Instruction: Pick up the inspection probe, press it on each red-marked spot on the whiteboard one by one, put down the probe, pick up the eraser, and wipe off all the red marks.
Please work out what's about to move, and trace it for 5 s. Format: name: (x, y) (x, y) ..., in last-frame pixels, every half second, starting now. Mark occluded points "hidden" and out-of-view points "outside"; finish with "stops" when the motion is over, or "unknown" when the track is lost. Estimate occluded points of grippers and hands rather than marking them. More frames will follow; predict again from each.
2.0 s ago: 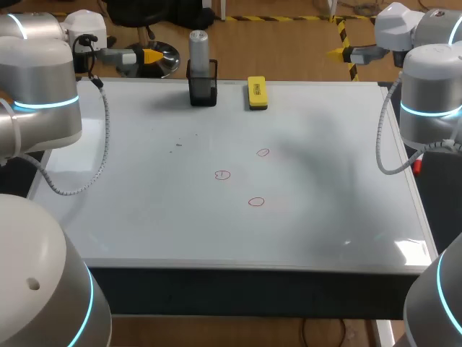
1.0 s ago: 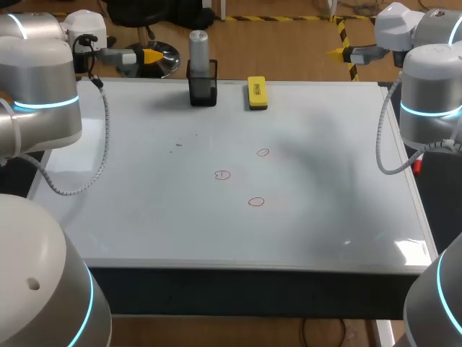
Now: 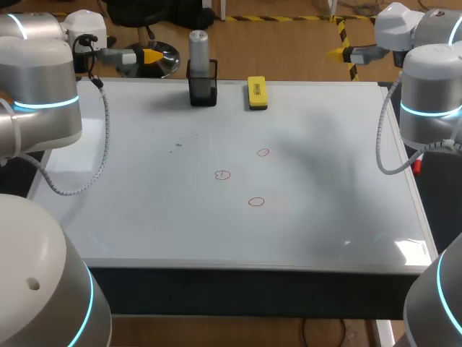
robot's left gripper: (136, 46) (134, 45) (143, 33) (166, 43) (182, 47) (198, 49) (199, 52) (202, 58) (204, 56) (206, 54) (207, 55)

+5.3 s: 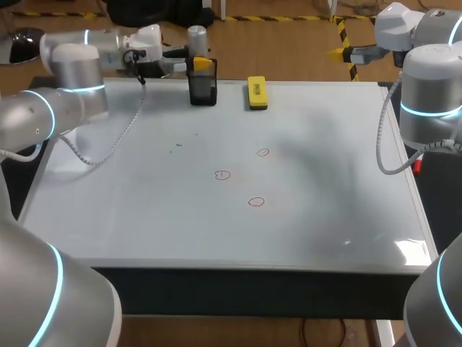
grey inspection probe: (200, 63) (199, 56) (197, 46) (191, 35) (174, 33) (150, 45) (133, 62) (129, 81) (135, 89) stops
robot's left gripper: (206, 55) (206, 49) (205, 40) (199, 27) (183, 22) (158, 36) (138, 57) (134, 75) (144, 83) stops

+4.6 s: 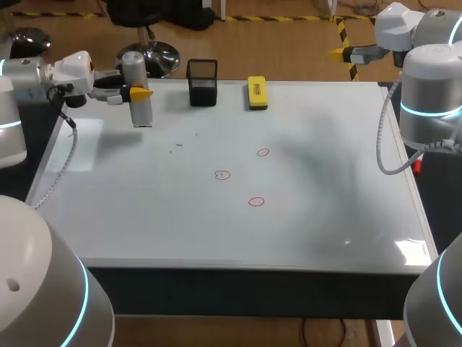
robot's right gripper: (350, 38) (338, 34) (308, 24) (284, 36) (277, 45) (271, 55) (269, 55) (268, 57) (267, 67) (267, 74) (266, 79)

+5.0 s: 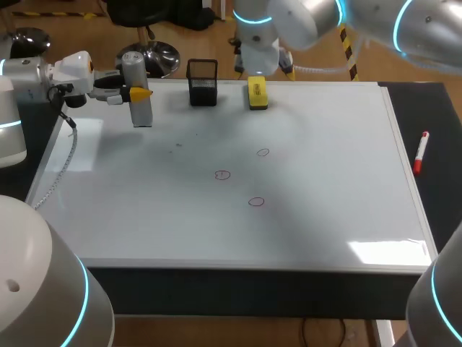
yellow whiteboard eraser: (257, 93) (257, 93) (257, 93) (257, 93) (257, 93) (257, 93) (258, 92) (263, 87) (269, 83) (277, 80) (300, 95)
robot's right gripper: (266, 79) (267, 84) (264, 82) (258, 89) (257, 87) (256, 89) (258, 91) (255, 90) (259, 76) (280, 78) (303, 92)

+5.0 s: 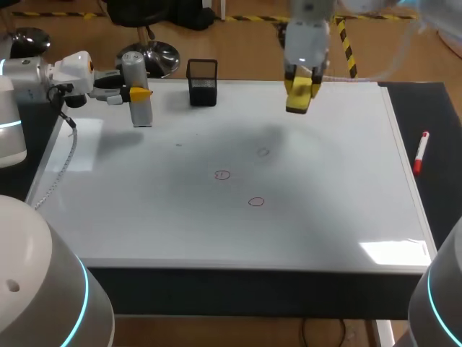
grey inspection probe: (137, 90) (137, 90) (137, 90) (137, 90) (137, 90) (137, 90) (164, 102) (195, 118) (212, 133) (221, 141) (222, 144)
yellow whiteboard eraser: (300, 95) (325, 100) (341, 105) (345, 103) stops
robot's left gripper: (145, 82) (145, 82) (145, 82) (145, 82) (145, 82) (145, 82) (173, 96) (206, 114) (224, 128) (230, 136) (231, 137)
robot's right gripper: (303, 92) (329, 96) (345, 100) (349, 99) stops

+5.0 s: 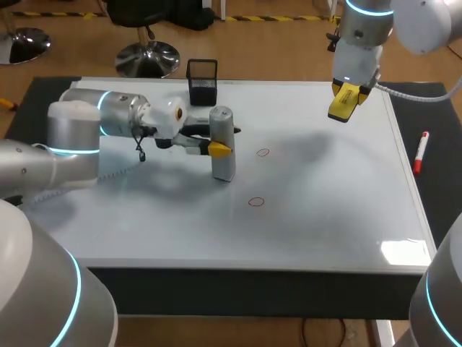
grey inspection probe: (222, 144) (222, 145) (221, 141) (219, 133) (194, 116) (169, 99) (151, 90) stops
yellow whiteboard eraser: (346, 101) (346, 101) (346, 101) (346, 101) (346, 101) (346, 101) (346, 101) (346, 101) (333, 105) (301, 114) (270, 124)
robot's left gripper: (231, 137) (232, 141) (231, 141) (228, 127) (202, 100) (173, 84) (157, 81) (154, 84) stops
robot's right gripper: (350, 97) (350, 97) (350, 97) (350, 97) (350, 97) (350, 97) (350, 97) (350, 97) (350, 97) (323, 94) (274, 108)

